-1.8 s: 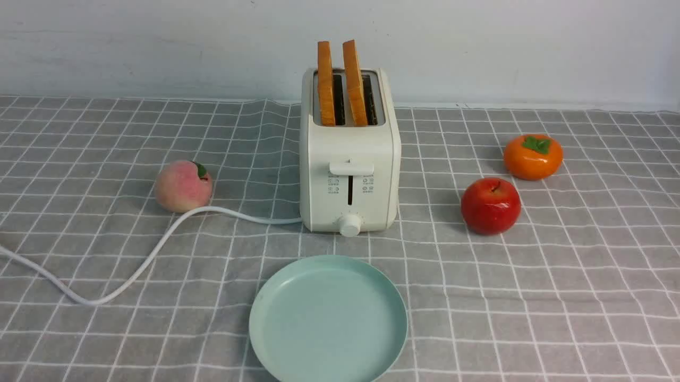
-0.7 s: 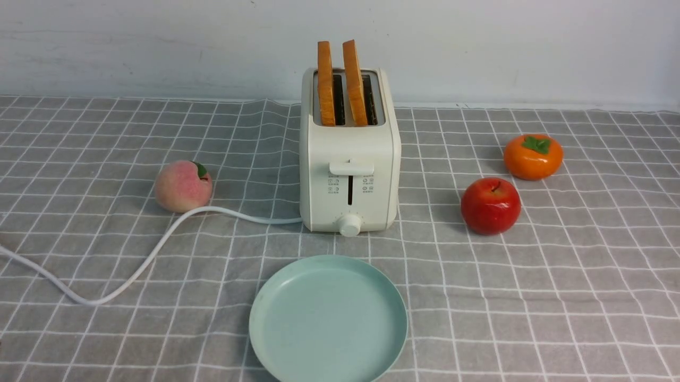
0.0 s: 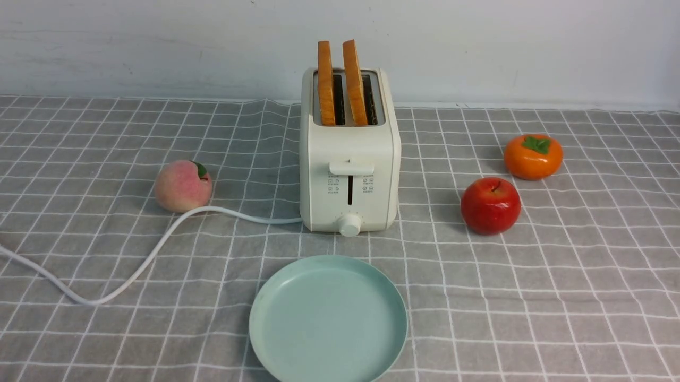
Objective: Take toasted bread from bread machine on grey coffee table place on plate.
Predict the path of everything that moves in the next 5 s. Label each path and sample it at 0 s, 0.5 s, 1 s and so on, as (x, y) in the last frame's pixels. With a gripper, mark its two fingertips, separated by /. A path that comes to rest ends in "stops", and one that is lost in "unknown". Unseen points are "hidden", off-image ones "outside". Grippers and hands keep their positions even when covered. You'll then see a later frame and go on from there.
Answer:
toasted bread slice: (326, 89) (326, 89) (326, 89) (326, 89) (326, 89) (324, 88) (275, 48) (307, 191) (356, 301) (338, 314) (332, 321)
robot's left gripper: outside (35, 288)/(35, 288) (152, 183)/(152, 183) (233, 187)/(233, 187) (310, 76)/(332, 74) (314, 86)/(336, 86) outside (255, 162)/(262, 161) (333, 288)/(339, 286) (295, 277)/(322, 277) (117, 279)/(117, 279)
robot's right gripper: outside outside outside outside (679, 372)/outside (677, 364)/outside (676, 351)/outside (664, 341)/(672, 343) (662, 340)/(672, 342) (661, 339)/(673, 341) (587, 238)/(590, 238)

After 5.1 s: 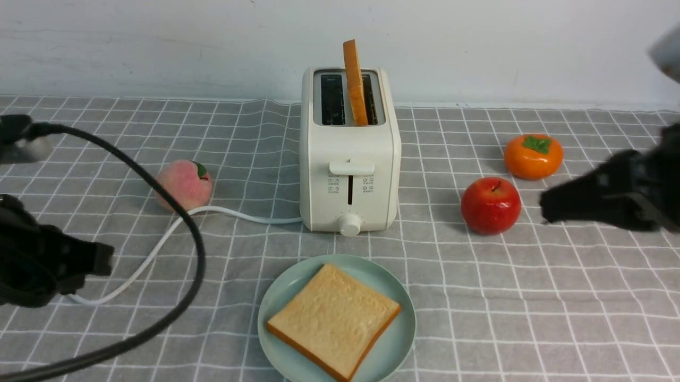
toasted bread slice: (333, 322) (333, 322) (333, 322) (333, 322) (333, 322) (326, 323) (317, 326) stops
toasted bread slice: (355, 88) (355, 88) (400, 63) (446, 39) (379, 170) (320, 281) (325, 298) (333, 304) stops
light green plate: (337, 319) (337, 319) (337, 319) (337, 319) (337, 319) (330, 320) (321, 322) stops
robot's left gripper: (85, 276)/(85, 276) outside outside outside outside outside outside outside outside outside (102, 318)/(102, 318)
robot's right gripper: (543, 209)/(546, 209) (355, 79)/(392, 73) (341, 88)/(351, 86) outside (386, 212)/(393, 209) (330, 261)/(337, 262) (348, 275)/(378, 270) (541, 127)/(567, 117) outside outside outside

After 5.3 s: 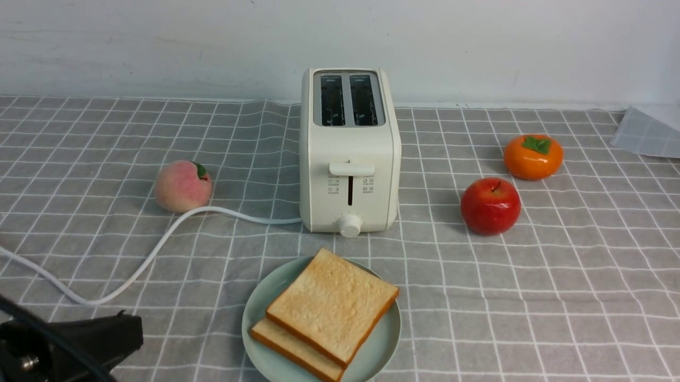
robot's left gripper: (135, 328)/(135, 328) (65, 354)/(65, 354) outside outside outside outside outside stops

